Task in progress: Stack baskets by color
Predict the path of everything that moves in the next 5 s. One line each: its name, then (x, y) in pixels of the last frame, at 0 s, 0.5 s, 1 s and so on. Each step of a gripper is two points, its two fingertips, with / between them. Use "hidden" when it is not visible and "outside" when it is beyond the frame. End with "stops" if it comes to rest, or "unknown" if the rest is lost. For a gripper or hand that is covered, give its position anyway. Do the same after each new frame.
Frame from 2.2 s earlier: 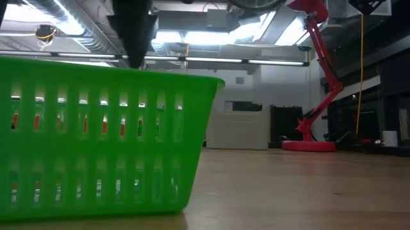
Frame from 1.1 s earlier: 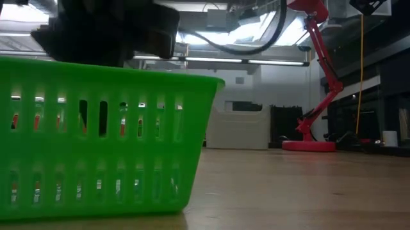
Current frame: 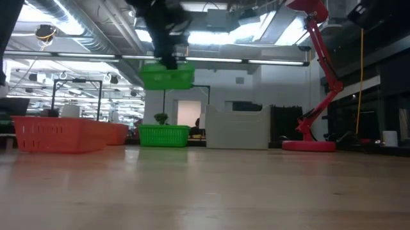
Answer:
green plastic basket: (167, 77) (160, 100) (162, 115) (163, 121) (163, 123) (163, 127) (163, 134) stops
robot's left gripper: (178, 77)/(178, 77) (172, 100)/(172, 100) (174, 115)/(174, 115) (175, 122)/(175, 122) (175, 124)/(174, 124) (177, 121)/(175, 121) (177, 101)/(177, 101) (168, 127)/(166, 127) (172, 128)/(171, 128) (159, 105)/(157, 104) (115, 93)/(114, 91)
robot's right gripper: (367, 22)/(366, 22) (328, 7)/(328, 7) (331, 5)/(330, 5) (331, 5)/(330, 5) (331, 5)/(331, 6) (332, 7)/(332, 8) (336, 10)/(335, 11) stops

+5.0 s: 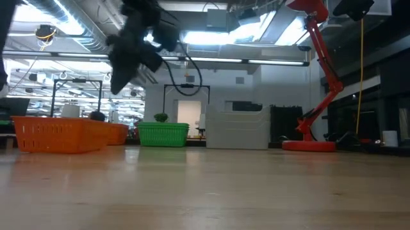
orange plastic basket: (61, 134) (78, 129) (94, 124) (119, 134) (118, 136) (117, 131) (114, 128) (104, 135) (112, 95) (109, 95) (104, 105)
robot's left gripper: (115, 93)/(114, 91) (83, 119)/(84, 118) (95, 132)/(95, 132) (102, 128)/(102, 128) (135, 103)/(135, 103) (140, 116)/(137, 117) (146, 134)/(141, 136) (139, 135)/(137, 135) (139, 86)/(139, 86) (126, 85)/(126, 85) (122, 105)/(122, 105)

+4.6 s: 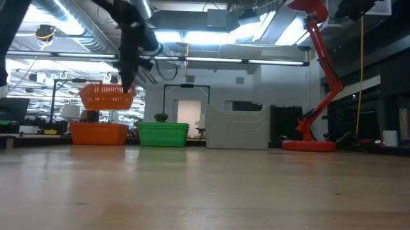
orange plastic basket: (107, 97) (103, 107) (101, 118) (101, 132) stops
robot's left gripper: (127, 91)/(127, 91) (121, 106)/(121, 106) (122, 115)/(122, 115) (117, 109)/(116, 110) (110, 98)/(110, 98) (109, 114)/(110, 113) (96, 124)/(97, 125) (94, 120)/(94, 120) (99, 83)/(100, 83) (119, 79)/(119, 79) (110, 72)/(110, 72)
robot's right gripper: (338, 13)/(338, 14) (338, 13)/(338, 14) (338, 13)/(338, 14) (338, 13)/(338, 14) (338, 13)/(338, 14) (341, 16)/(340, 16) (340, 15)/(340, 15) (339, 14)/(339, 14) (328, 16)/(328, 17) outside outside

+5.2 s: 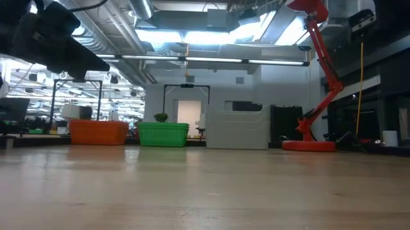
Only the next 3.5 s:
robot's left gripper: (110, 66)/(110, 66) (110, 68)/(110, 68) (107, 85)/(107, 85) stops
robot's right gripper: outside outside (366, 31)/(364, 32) (369, 29)/(368, 30) stops

